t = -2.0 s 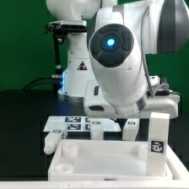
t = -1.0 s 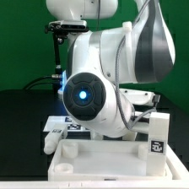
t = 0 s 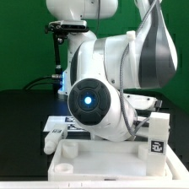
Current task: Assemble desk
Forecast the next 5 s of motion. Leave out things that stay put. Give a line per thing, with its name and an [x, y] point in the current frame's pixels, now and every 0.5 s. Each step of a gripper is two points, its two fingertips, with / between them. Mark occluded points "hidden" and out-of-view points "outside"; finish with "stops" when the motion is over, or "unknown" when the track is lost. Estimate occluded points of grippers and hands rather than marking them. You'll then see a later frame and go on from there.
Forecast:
white desk leg: [131, 130] [126, 105] [125, 102] [120, 92] [109, 95] [96, 102] [82, 110] [73, 121] [65, 131] [63, 137] [61, 139]
gripper: [124, 128]/[135, 130] [117, 95]/[129, 95] [117, 93]/[130, 91] [109, 73]/[124, 69] [96, 62]/[113, 59] [89, 66]/[106, 64] [74, 83]/[91, 82] [61, 92]/[78, 92] [58, 104]/[75, 104] [55, 112]/[72, 112] [52, 112]/[73, 113]

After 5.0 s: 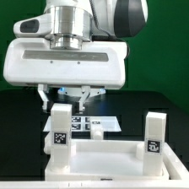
white desk leg: [61, 139] [61, 140] [62, 140] [64, 140] [64, 141] [64, 141] [64, 141] [65, 141] [70, 141] [65, 142] [65, 142]
white desk top: [107, 162] [107, 162] [108, 162] [113, 162] stops
white desk leg: [154, 144] [154, 144] [156, 144] [162, 143] stops
gripper: [52, 112]/[73, 113] [43, 113]/[82, 112] [41, 124]/[81, 122] [54, 124]/[70, 124] [57, 124]/[64, 128] [58, 123]/[63, 129] [50, 125]/[81, 129] [50, 127]/[85, 128] [60, 127]/[73, 129] [54, 129]/[54, 133] [60, 125]/[66, 131]

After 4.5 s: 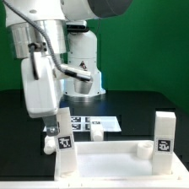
white desk leg: [65, 142] [65, 142] [65, 142] [65, 142] [64, 143] [66, 143] [67, 143] [67, 143] [67, 143] [70, 143] [68, 144]
gripper: [54, 129]/[54, 133] [60, 125]/[66, 131] [55, 123]/[81, 126] [51, 124]/[84, 123] [61, 123]/[73, 125] [75, 124]/[73, 128] [73, 122]/[76, 131] [62, 123]/[83, 128] [54, 123]/[88, 125] [67, 123]/[76, 127] [70, 124]/[68, 128]

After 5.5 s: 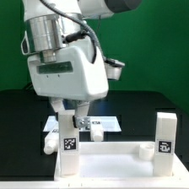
gripper: [62, 122]/[78, 126] [52, 124]/[88, 125] [54, 126]/[89, 125] [67, 125]/[79, 128] [78, 126]/[77, 131] [76, 124]/[81, 133] [68, 124]/[91, 129] [56, 126]/[94, 127] [65, 126]/[80, 127] [71, 126]/[74, 130] [79, 128]/[69, 132]

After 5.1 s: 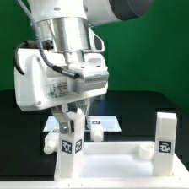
gripper: [79, 128]/[70, 132] [78, 126]/[81, 134] [59, 126]/[82, 131] [59, 126]/[78, 129] [66, 125]/[67, 129] [71, 125]/[65, 130] [80, 116]/[66, 124] [88, 108]/[75, 116] [112, 102]/[106, 111] [112, 104]/[107, 114] [119, 107]/[119, 118]

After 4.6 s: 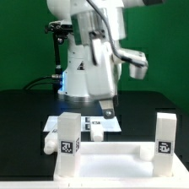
white desk leg: [69, 145] [69, 145] [69, 145] [69, 145] [69, 145] [68, 144] [68, 144] [88, 136] [124, 123] [159, 111] [180, 98]
white desk top: [115, 163] [115, 163] [115, 163] [115, 163] [114, 162] [114, 161] [114, 160] [120, 149] [130, 132] [135, 122] [140, 116]
white desk leg: [165, 145] [165, 145] [165, 145] [165, 145] [165, 145] [164, 145] [164, 145] [170, 128] [181, 100] [176, 80] [176, 78]
gripper: [113, 106]/[111, 116] [119, 107]/[119, 118] [109, 124]/[109, 133] [110, 126]/[110, 136] [106, 141]/[110, 154] [110, 147]/[113, 157] [112, 151]/[112, 152] [116, 125]/[116, 126] [111, 114]/[112, 115] [107, 108]/[110, 109] [103, 96]/[106, 96]

